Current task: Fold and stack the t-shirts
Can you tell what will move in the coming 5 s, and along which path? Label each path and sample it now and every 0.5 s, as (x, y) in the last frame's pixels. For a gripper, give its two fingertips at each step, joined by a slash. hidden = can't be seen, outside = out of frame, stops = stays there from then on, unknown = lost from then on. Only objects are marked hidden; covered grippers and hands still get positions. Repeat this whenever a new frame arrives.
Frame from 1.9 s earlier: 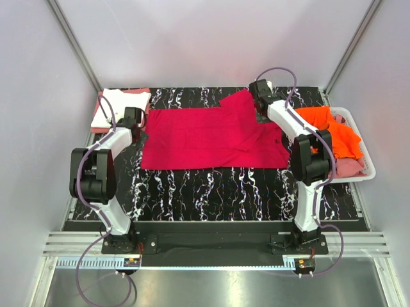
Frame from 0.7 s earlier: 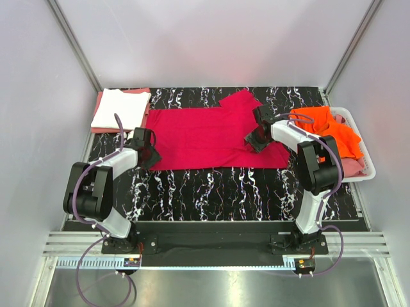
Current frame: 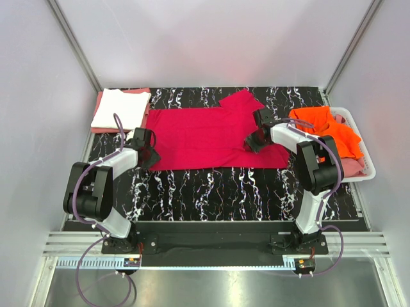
red t-shirt: (217, 136) (217, 136) (217, 137) (217, 138) (217, 141) (217, 141) (218, 147) (220, 152) stops
left gripper: (160, 159)/(151, 168) (159, 159)/(149, 169) (157, 160)/(147, 170) (154, 162)/(144, 172) (155, 160)/(143, 169) (160, 150)/(147, 159) (159, 159)/(146, 168) (158, 155)/(145, 163) (158, 117)/(147, 124) (158, 113)/(148, 117) (162, 116)/(151, 119)
right gripper: (245, 142)/(254, 152) (240, 128)/(251, 134) (248, 143)/(260, 148) (265, 158)/(275, 164) (276, 163)/(286, 169) (273, 155)/(286, 160) (270, 164)/(284, 169) (269, 158)/(281, 163) (267, 116)/(278, 122) (264, 100)/(274, 106) (261, 107)/(269, 114)

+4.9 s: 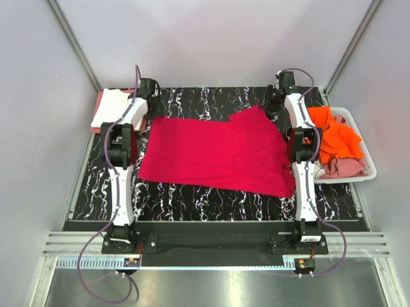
red t-shirt: (221, 154) (221, 154) (221, 154) (221, 154) (221, 154) (221, 154) (219, 158) (219, 162) stops
left gripper: (162, 116)/(151, 119) (163, 116)/(151, 120) (160, 116)/(149, 120) (159, 115)/(151, 119) (161, 116)/(157, 118) (153, 113)/(150, 115) (147, 122)/(145, 124) (146, 132)/(143, 134) (146, 137)/(143, 139) (144, 139)/(134, 144) (163, 137)/(150, 139)
right gripper: (262, 107)/(270, 115) (258, 107)/(267, 111) (259, 107)/(266, 112) (260, 107)/(266, 111) (261, 107)/(265, 109) (269, 106)/(273, 108) (276, 125)/(280, 128) (278, 142)/(282, 146) (280, 153)/(284, 158) (279, 159)/(286, 166) (270, 156)/(281, 164)

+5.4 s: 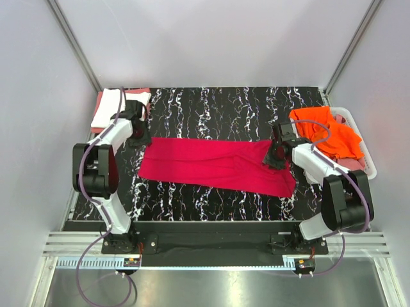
left gripper: (150, 143)/(137, 146) (147, 146)/(135, 150) (149, 147)/(139, 151) (149, 147)/(143, 150) (148, 143)/(144, 146) stops
right gripper: (264, 162)/(278, 169) (266, 163)/(280, 172) (266, 164)/(279, 173) (266, 166)/(279, 175) (270, 165)/(281, 173) (271, 164)/(281, 172) (268, 167)/(280, 177) (270, 166)/(281, 176) (274, 164)/(282, 172) (277, 160)/(283, 166) (277, 155)/(283, 160)

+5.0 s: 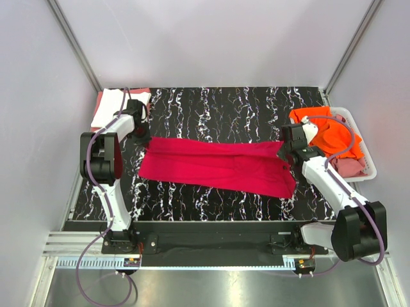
red t-shirt: (220, 166) (220, 167) (220, 167) (220, 167) (216, 166) (213, 166) stops
left gripper: (149, 143)/(145, 145) (149, 143)/(145, 145) (150, 138)/(139, 141) (175, 144)/(161, 146) (173, 147)/(159, 149) (168, 147)/(154, 150) (208, 140)/(195, 141) (232, 151)/(221, 148) (240, 158)/(229, 154) (239, 157)/(231, 154) (238, 155)/(232, 154)
right gripper: (277, 154)/(283, 159) (277, 170)/(285, 176) (277, 172)/(288, 181) (260, 158)/(274, 163) (265, 153)/(277, 157) (263, 153)/(276, 157) (262, 161)/(277, 168) (266, 165)/(279, 175) (266, 169)/(278, 179) (265, 171)/(277, 181) (265, 173)/(275, 182)

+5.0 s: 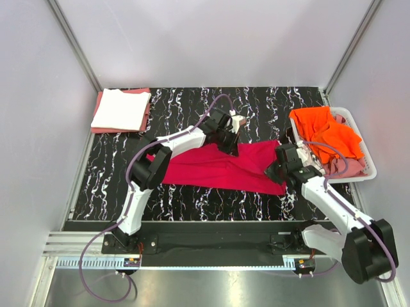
red t-shirt: (211, 166) (211, 166) (211, 166) (211, 166) (211, 166) (211, 166) (211, 166) (211, 166) (209, 165) (205, 158) (203, 144)
left gripper: (238, 155)/(232, 154) (237, 157)/(231, 155) (236, 159)/(230, 157) (235, 160)/(230, 158) (234, 159)/(229, 157) (233, 159)/(227, 157) (232, 160)/(225, 158) (230, 157)/(221, 156) (226, 151)/(213, 151) (204, 157)/(190, 158) (187, 171)/(173, 171)
right gripper: (265, 173)/(275, 182) (259, 175)/(271, 185) (256, 178)/(267, 189) (252, 181)/(262, 190) (254, 183)/(264, 191) (257, 180)/(267, 187) (259, 174)/(269, 179) (256, 170)/(267, 174) (251, 168)/(263, 172) (243, 155)/(256, 158) (240, 125)/(248, 127)

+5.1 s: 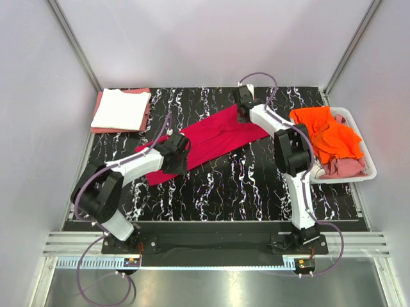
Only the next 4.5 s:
red t-shirt: (202, 142) (208, 146) (213, 150) (218, 152) (222, 153) (226, 151) (225, 151) (225, 151) (223, 157) (222, 159)
left gripper: (184, 173)/(171, 173) (194, 179)/(181, 177) (203, 185)/(191, 183) (204, 194)/(192, 191) (207, 201)/(196, 198) (218, 204)/(206, 200) (202, 177)/(190, 175) (187, 190)/(177, 190) (186, 206)/(176, 206) (188, 207)/(177, 207)
right gripper: (239, 120)/(247, 122) (242, 120)/(251, 123) (245, 121)/(255, 124) (248, 121)/(258, 125) (252, 118)/(262, 122) (252, 107)/(262, 110) (251, 106)/(262, 109) (243, 133)/(255, 137) (246, 130)/(256, 133) (251, 116)/(260, 120)

